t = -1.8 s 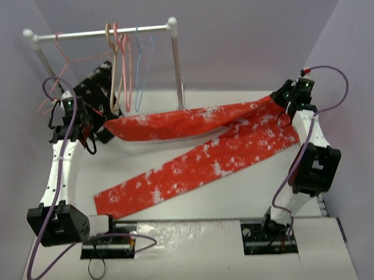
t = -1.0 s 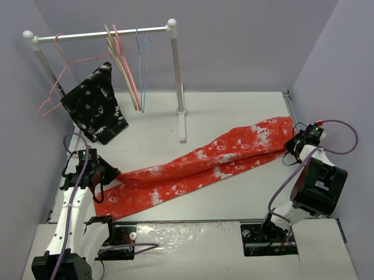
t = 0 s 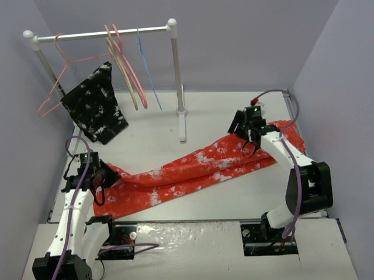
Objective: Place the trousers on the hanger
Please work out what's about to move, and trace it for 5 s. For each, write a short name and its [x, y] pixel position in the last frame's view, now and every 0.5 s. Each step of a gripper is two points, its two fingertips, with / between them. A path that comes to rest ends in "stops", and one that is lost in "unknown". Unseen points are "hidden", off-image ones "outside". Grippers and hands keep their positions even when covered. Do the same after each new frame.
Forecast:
red tie-dye trousers: [202, 169] [199, 158] [194, 150] [195, 148] [199, 149] stops
robot's left gripper: [119, 177]/[119, 177] [120, 171]/[120, 171] [120, 128]/[120, 128] [123, 163]/[123, 163] [121, 169]/[122, 168] [106, 180]/[115, 166] [98, 164]/[113, 155] [90, 161]/[105, 155] [97, 165]/[110, 161] [99, 165]/[109, 162] [101, 158]/[101, 158]
robot's right gripper: [230, 131]/[240, 135] [216, 143]/[225, 146] [215, 130]/[224, 135] [217, 123]/[227, 127] [195, 157]/[205, 156] [191, 169]/[201, 166] [195, 172]/[205, 167] [196, 173]/[207, 167] [194, 171]/[207, 164] [194, 169]/[207, 161] [195, 168]/[208, 161]

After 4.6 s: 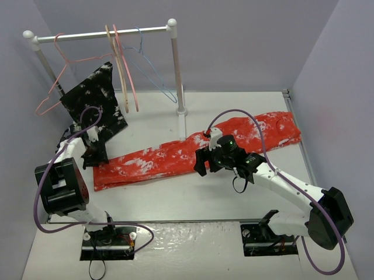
red tie-dye trousers: [200, 150] [197, 151] [194, 152] [192, 152] [190, 151] [190, 151] [190, 151] [190, 151] [190, 152] [191, 151] [194, 150]
robot's left gripper: [100, 165]/[108, 163] [99, 155]/[99, 155] [93, 162]/[93, 162] [86, 154]/[86, 154] [87, 150]/[87, 150] [86, 148]/[86, 148] [86, 149]/[86, 149] [86, 151]/[86, 151] [86, 151]/[86, 151] [86, 150]/[86, 150] [86, 147]/[86, 146]
robot's right gripper: [194, 169]/[207, 161] [195, 167]/[209, 161] [197, 166]/[210, 160] [198, 165]/[212, 160] [210, 142]/[223, 142] [206, 124]/[219, 126] [209, 128]/[219, 130] [217, 129]/[217, 129] [219, 128]/[219, 128] [220, 130]/[220, 130] [221, 131]/[221, 131]

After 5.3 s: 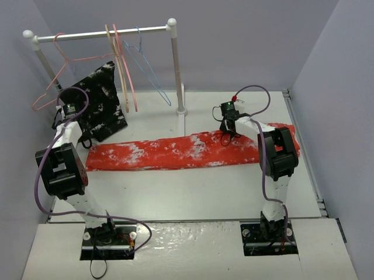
red tie-dye trousers: [196, 150] [196, 151] [195, 151] [193, 153] [193, 153] [193, 153] [192, 153] [191, 153] [192, 154] [192, 154] [173, 154]
robot's left gripper: [73, 145]/[83, 141] [83, 156]/[90, 152] [88, 166]/[91, 164] [82, 173]/[85, 171] [97, 155]/[97, 154] [92, 159]/[92, 159] [73, 166]/[85, 156] [81, 168]/[97, 160] [83, 163]/[98, 158] [96, 166]/[97, 166] [66, 140]/[67, 139]
robot's right gripper: [226, 130]/[226, 130] [220, 128]/[227, 130] [218, 149]/[226, 152] [220, 149]/[228, 153] [219, 151]/[226, 154] [221, 152]/[228, 155] [221, 150]/[233, 153] [217, 148]/[230, 149] [216, 148]/[230, 149] [216, 148]/[230, 149] [216, 135]/[230, 136]

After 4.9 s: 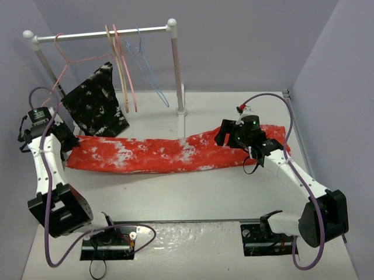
red tie-dye trousers: [180, 153] [158, 157] [174, 158] [187, 159] [194, 160] [199, 161] [199, 162] [199, 162] [200, 164] stops
robot's left gripper: [77, 146]/[78, 146] [44, 128]/[45, 127] [141, 124]/[142, 124] [193, 117]/[193, 117] [217, 128]/[218, 127] [228, 141]/[229, 141] [224, 141]/[235, 140] [178, 158]/[181, 158] [176, 175]/[176, 175] [165, 161]/[166, 160] [158, 165]/[158, 164]
robot's right gripper: [215, 139]/[229, 140] [218, 135]/[232, 136] [225, 125]/[240, 127] [236, 114]/[253, 117] [251, 116]/[270, 121] [250, 125]/[269, 130] [245, 127]/[264, 133] [232, 156]/[236, 157] [240, 160]/[243, 161] [213, 138]/[216, 139] [193, 170]/[194, 170]

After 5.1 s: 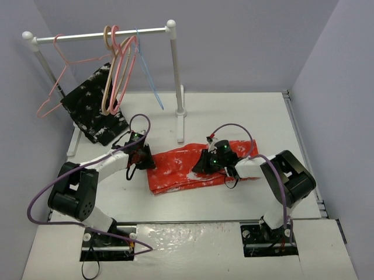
robot's left gripper: [155, 166]/[155, 166] [150, 163]/[150, 163] [162, 182]/[162, 182] [157, 187]/[157, 187] [157, 187]/[157, 187] [154, 188]/[154, 188] [134, 160]/[148, 157] [134, 102]/[156, 99] [151, 79]/[168, 75] [155, 74]/[156, 74] [145, 69]/[145, 69]
robot's right gripper: [193, 170]/[194, 170] [186, 158]/[187, 158] [163, 163]/[164, 163] [159, 163]/[159, 163] [145, 160]/[145, 160] [147, 163]/[149, 163] [170, 152]/[181, 147] [202, 137]/[222, 133] [209, 142]/[230, 139] [211, 144]/[232, 142] [211, 146]/[231, 144]

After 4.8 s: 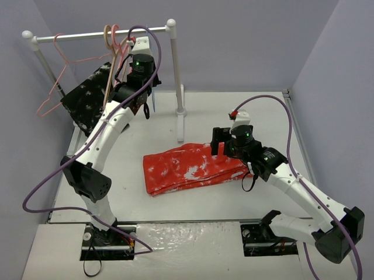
red tie-dye trousers: [199, 166] [199, 166] [200, 166] [206, 165] [217, 162] [219, 162] [220, 161] [219, 159] [210, 158] [203, 157] [199, 159]
blue wire hanger: [147, 70] [143, 66] [143, 105] [145, 143] [144, 154] [139, 158] [138, 161] [145, 159] [151, 155] [153, 155] [152, 158]
robot's left gripper: [153, 73]/[153, 73] [145, 68]/[145, 68] [143, 107]/[143, 107] [141, 147]/[141, 147] [142, 159]/[142, 159] [136, 163]/[136, 163] [135, 163]/[135, 163] [142, 164]/[142, 164] [149, 158]/[149, 158] [155, 159]/[155, 159] [156, 160]/[156, 160]
robot's right gripper: [211, 144]/[232, 142] [210, 147]/[230, 144] [199, 154]/[218, 151] [218, 158]/[236, 162] [213, 152]/[231, 152] [163, 179]/[174, 172] [166, 180]/[176, 175] [173, 175]/[173, 175] [163, 158]/[164, 158] [157, 150]/[157, 150] [150, 152]/[161, 149]

